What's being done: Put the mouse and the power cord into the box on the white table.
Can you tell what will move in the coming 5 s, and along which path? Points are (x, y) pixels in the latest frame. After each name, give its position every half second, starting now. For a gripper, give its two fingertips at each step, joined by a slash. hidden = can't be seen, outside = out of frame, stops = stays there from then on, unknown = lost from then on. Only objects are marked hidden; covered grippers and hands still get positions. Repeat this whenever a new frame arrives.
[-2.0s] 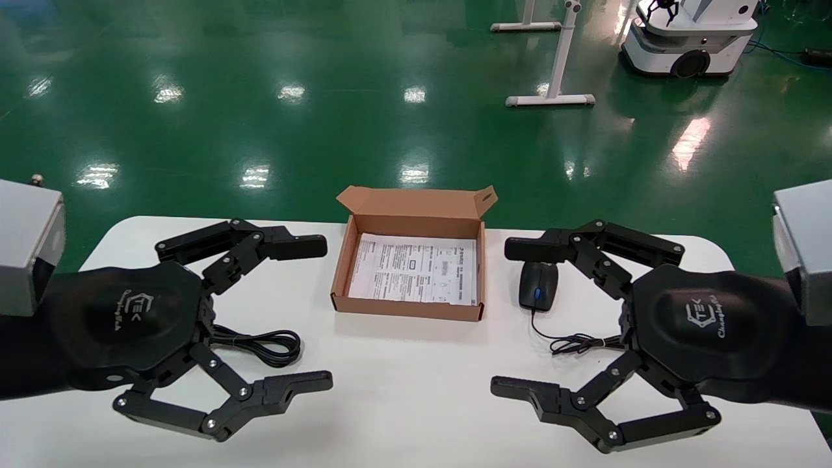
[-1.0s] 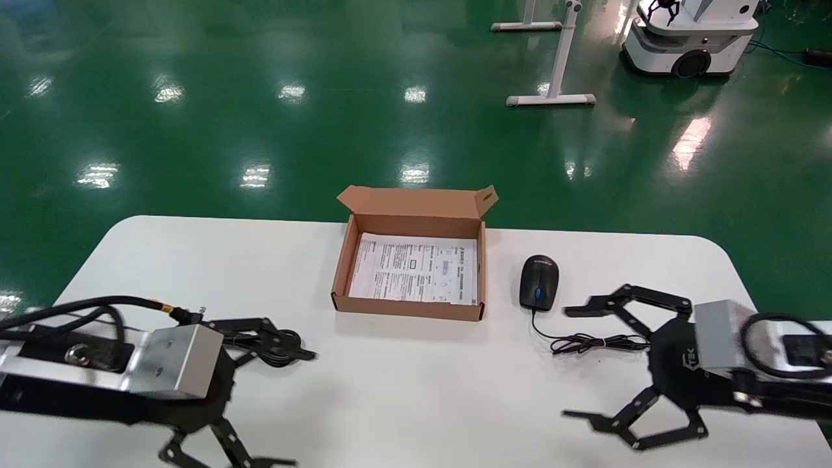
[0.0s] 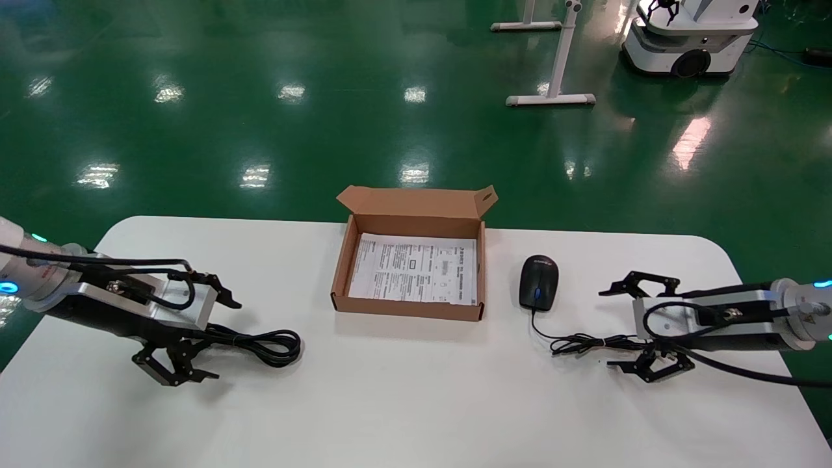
black wired mouse: (538, 283) (538, 283) (538, 283) (538, 283) (498, 249) (447, 207) (396, 164) (378, 186) (368, 223) (360, 253) (362, 259)
black coiled power cord: (244, 344) (244, 344) (244, 344) (244, 344) (248, 255) (251, 144) (255, 33) (269, 17) (284, 25) (307, 45) (359, 116)
robot's left gripper: (227, 355)/(244, 301) (213, 352)/(230, 300) (214, 349)/(230, 301) (222, 341)/(232, 310) (229, 330)/(232, 319) (221, 247)/(222, 242) (234, 15)/(232, 7) outside (255, 3)/outside (261, 15)/(258, 7) (314, 68)/(312, 62)
robot's right gripper: (613, 346)/(609, 293) (609, 346)/(608, 295) (607, 346)/(607, 299) (604, 337)/(604, 308) (602, 327)/(602, 316) (605, 230)/(605, 225) (502, 108)/(503, 102) (435, 157)/(436, 152) (431, 213)/(431, 208) (434, 228)/(433, 222) (469, 204)/(470, 184)

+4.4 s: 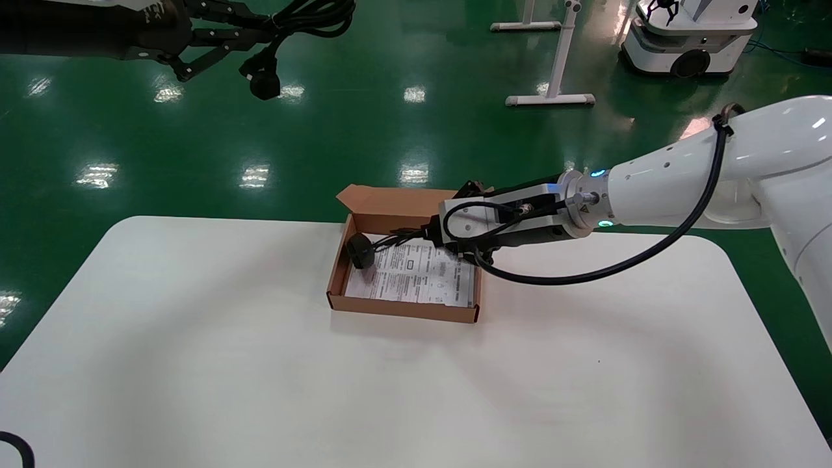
black coiled power cord: (296, 31) (348, 102) (400, 172) (432, 224) (434, 247) (438, 261) stops
robot's left gripper: (258, 12)/(256, 5) (297, 52)/(295, 46) (382, 141)/(381, 136) (405, 209)/(405, 205) (404, 218)/(405, 212) (407, 225)/(407, 204) (409, 226)/(399, 182) (388, 227)/(368, 168) (354, 253)/(333, 180) (317, 332)/(308, 232) (313, 342)/(307, 238)
robot's right gripper: (434, 228)/(434, 222) (452, 214)/(452, 198) (566, 170)/(575, 131) (608, 178)/(623, 125) (604, 191)/(618, 137) (596, 186)/(614, 133) (566, 185)/(592, 131) (545, 198)/(574, 140) (530, 247)/(555, 176) (526, 354)/(536, 251) (526, 366)/(534, 259)

